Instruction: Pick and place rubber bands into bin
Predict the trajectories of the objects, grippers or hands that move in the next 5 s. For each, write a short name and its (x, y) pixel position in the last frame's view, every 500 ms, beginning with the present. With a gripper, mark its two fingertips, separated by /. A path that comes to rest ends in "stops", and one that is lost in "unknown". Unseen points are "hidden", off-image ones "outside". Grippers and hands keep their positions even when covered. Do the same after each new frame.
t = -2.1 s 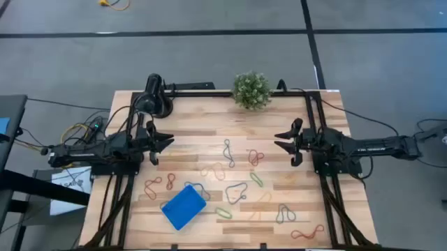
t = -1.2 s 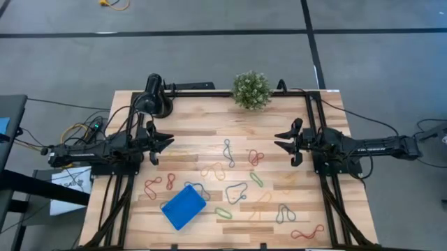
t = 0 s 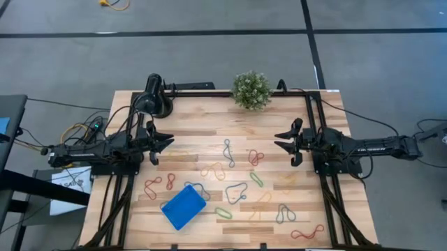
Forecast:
robot's left gripper: (174, 136)/(174, 139) (174, 136)/(174, 139) (174, 136)/(174, 139) (174, 136)/(174, 139) (174, 136)/(174, 139) (174, 136)/(174, 139) (152, 117)/(153, 120) (161, 126)/(162, 133) (178, 140)/(177, 149) (187, 147)/(186, 156) (191, 149)/(190, 157)

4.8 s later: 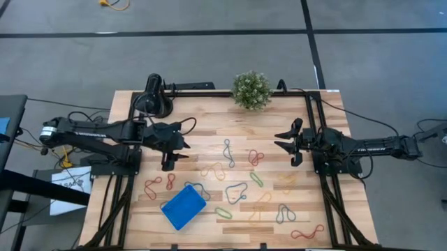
robot's left gripper: (191, 148)/(189, 156) (191, 149)/(190, 157) (195, 147)/(193, 155) (189, 148)/(190, 155) (181, 152)/(182, 160) (183, 151)/(183, 159) (184, 154)/(185, 161) (184, 156)/(184, 162) (180, 157)/(180, 158) (181, 155)/(181, 157) (182, 156)/(182, 162)

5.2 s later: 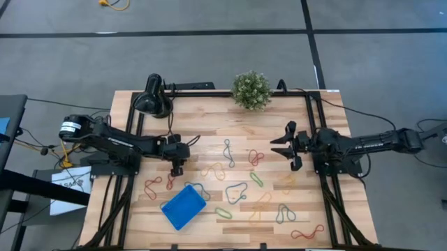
yellow rubber band: hidden hidden hidden (180, 169) (180, 187) (182, 193) (184, 200) (186, 204) (189, 205) stops
robot's left gripper: (183, 157)/(183, 161) (184, 158)/(184, 158) (186, 150)/(186, 150) (179, 165)/(179, 165) (180, 189)/(180, 189) (182, 192)/(182, 192) (182, 193)/(182, 193) (184, 196)/(184, 197) (186, 187)/(185, 194) (174, 153)/(175, 159) (165, 140)/(167, 145)
robot's right gripper: (270, 148)/(270, 142) (268, 148)/(267, 142) (266, 152)/(266, 146) (263, 153)/(262, 147) (260, 155)/(259, 149) (259, 155)/(259, 149) (258, 154)/(258, 148) (258, 154)/(258, 148) (258, 154)/(258, 148) (238, 162)/(237, 156) (220, 166)/(220, 160)

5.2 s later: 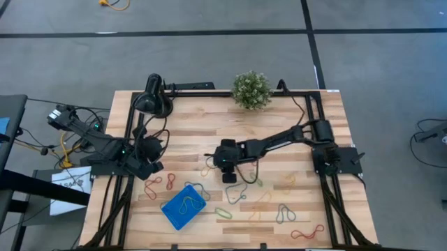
yellow rubber band: (214, 171) (213, 169) (211, 168) (210, 168) (210, 168) (207, 174) (204, 180) (193, 194) (186, 205) stops
robot's right gripper: (219, 166)/(219, 161) (219, 163)/(219, 158) (219, 168)/(218, 163) (219, 168)/(219, 164) (217, 167)/(217, 167) (209, 165)/(209, 165) (202, 178)/(202, 178) (192, 192)/(192, 192) (189, 199)/(189, 199) (191, 198)/(189, 191) (231, 191)/(229, 183)

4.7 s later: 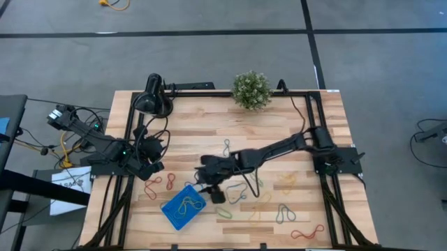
yellow rubber band: (287, 183) (287, 183) (287, 183) (287, 183) hidden hidden hidden hidden (229, 172) (198, 187) (186, 200)
robot's right gripper: (200, 192)/(198, 184) (248, 172)/(249, 165) (275, 167)/(278, 161) (285, 181)/(287, 175) (287, 183)/(288, 176) (286, 180)/(287, 175) (282, 177)/(282, 177) (264, 173)/(264, 173) (227, 174)/(227, 174) (195, 188)/(195, 188) (188, 196)/(188, 196)

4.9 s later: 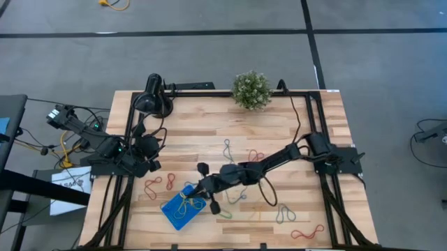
robot's right gripper: (187, 197)/(187, 197) (190, 198)/(190, 196) (198, 203)/(196, 196) (249, 206)/(249, 200) (262, 207)/(261, 201) (262, 204)/(261, 198) (260, 201)/(259, 195) (259, 201)/(258, 197) (258, 203)/(258, 199) (259, 203)/(258, 198) (257, 203)/(257, 203)

